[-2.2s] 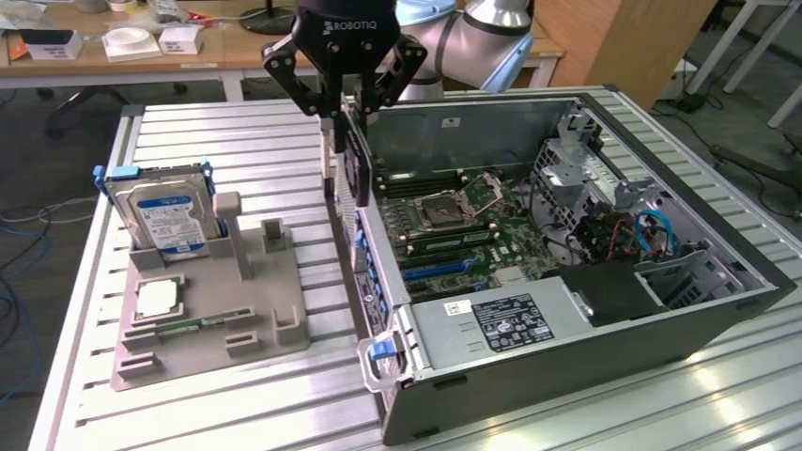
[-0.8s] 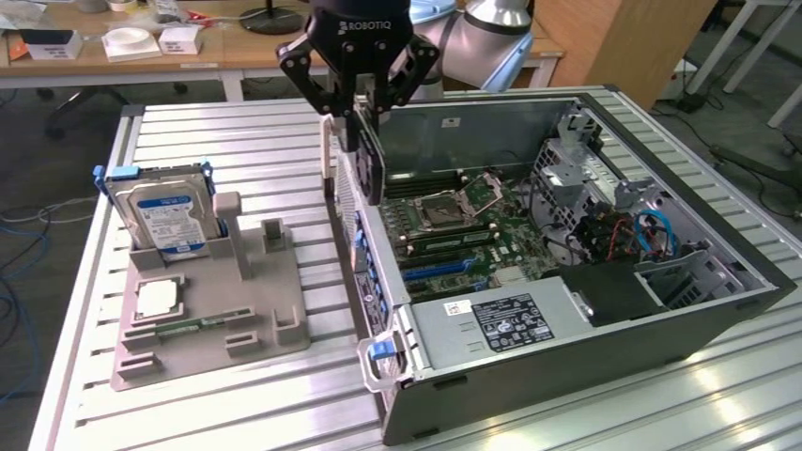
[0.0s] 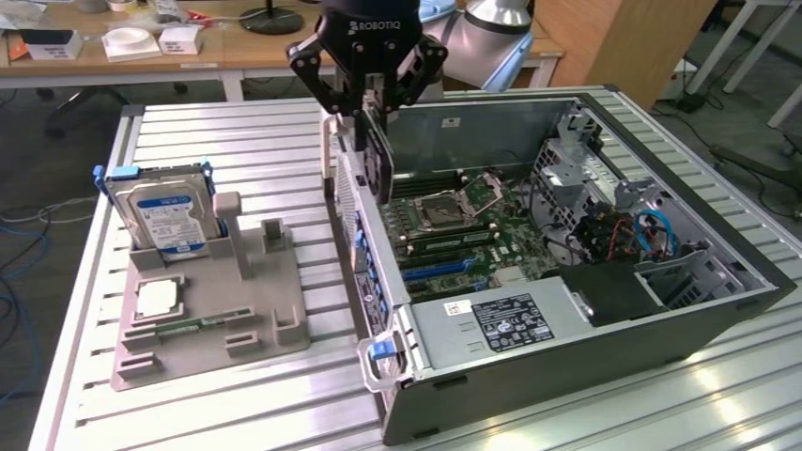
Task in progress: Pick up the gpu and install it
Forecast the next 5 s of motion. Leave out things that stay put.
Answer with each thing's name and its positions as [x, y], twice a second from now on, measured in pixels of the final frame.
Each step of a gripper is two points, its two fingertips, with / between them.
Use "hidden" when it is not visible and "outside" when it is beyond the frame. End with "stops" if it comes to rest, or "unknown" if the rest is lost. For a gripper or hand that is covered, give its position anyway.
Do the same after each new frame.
graphics card: [375, 143] [377, 142] [380, 142] [384, 142] [387, 142] [389, 141] [391, 140] [394, 140] [398, 140] [402, 139] [406, 139]
gripper: [375, 147]/[358, 149] [378, 146]/[361, 149] [381, 146]/[364, 149] [384, 146]/[367, 148] [387, 146]/[370, 148] [390, 145]/[373, 148] [391, 145]/[375, 148] [393, 145]/[377, 147] [397, 145]/[381, 147] [401, 145]/[385, 147] [405, 144]/[389, 147]

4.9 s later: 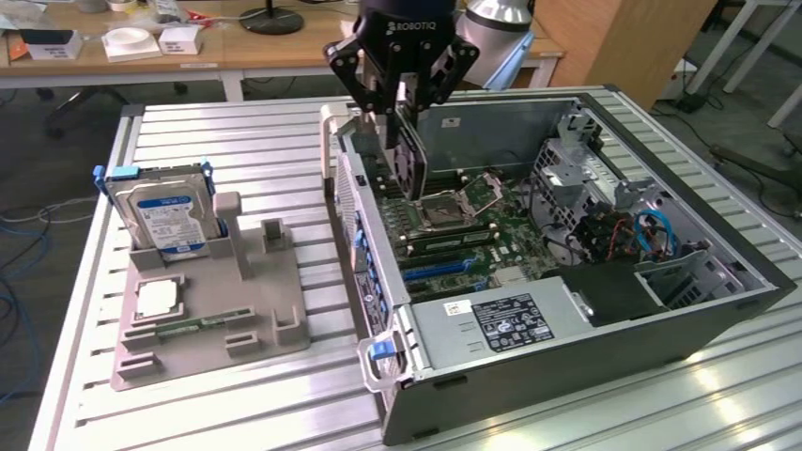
graphics card: [405, 139] [410, 139] [414, 139] [417, 138] [418, 138] [420, 138] [421, 138] [422, 138] stops
gripper: [404, 144]/[388, 147] [409, 144]/[393, 146] [413, 143]/[398, 146] [416, 143]/[400, 146] [417, 143]/[401, 145] [419, 143]/[403, 145] [420, 143]/[404, 145] stops

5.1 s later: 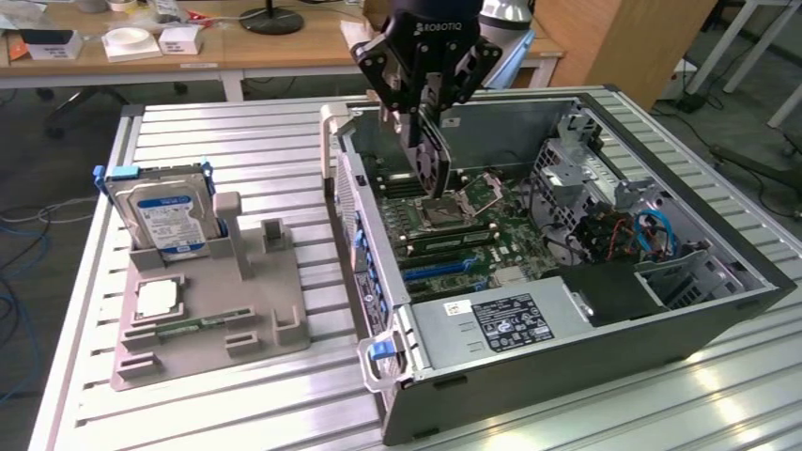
graphics card: [427, 138] [429, 137] [431, 137] [434, 137] [437, 137] [440, 136] [444, 136] [448, 135] [451, 135] stops
gripper: [425, 143]/[410, 145] [427, 143]/[411, 145] [430, 142]/[414, 145] [432, 142]/[417, 145] [435, 142]/[419, 144] [438, 142]/[423, 144] [442, 142]/[426, 144] [445, 141]/[430, 144] [449, 141]/[434, 143] stops

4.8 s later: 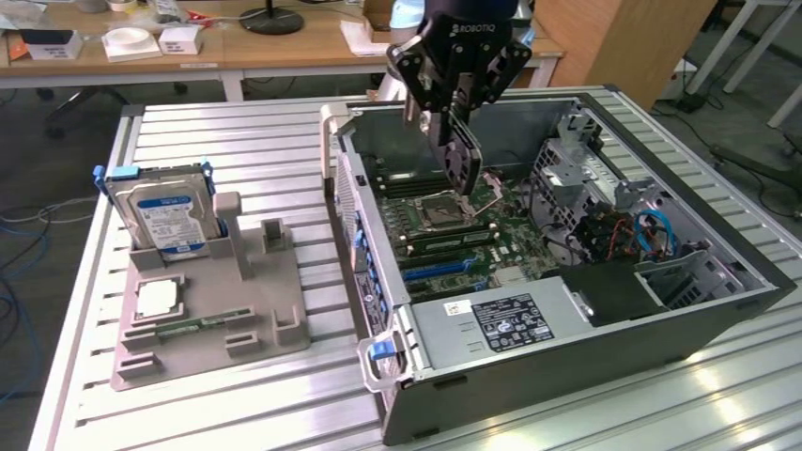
graphics card: [455, 135] [456, 136] [457, 136] [458, 136] [460, 137] [463, 138] [465, 138] [467, 139] [473, 139] [481, 138] [488, 138]
gripper: [453, 141]/[438, 143] [455, 141]/[440, 143] [456, 141]/[441, 143] [457, 142]/[442, 144] [457, 142]/[442, 145] [457, 143]/[443, 145] [459, 143]/[444, 146] [465, 143]/[450, 145] [472, 143]/[457, 145] [480, 142]/[466, 144] [488, 142]/[473, 144]

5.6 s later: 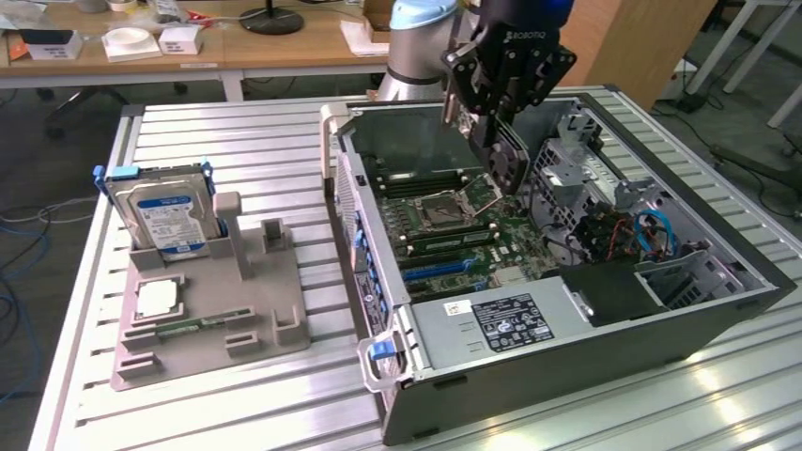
graphics card: [497, 138] [504, 137] [510, 137] [516, 137] stops
gripper: [496, 142]/[482, 144] [503, 142]/[489, 144] [509, 142]/[495, 144] [515, 142]/[501, 144] [522, 142]/[508, 144] stops

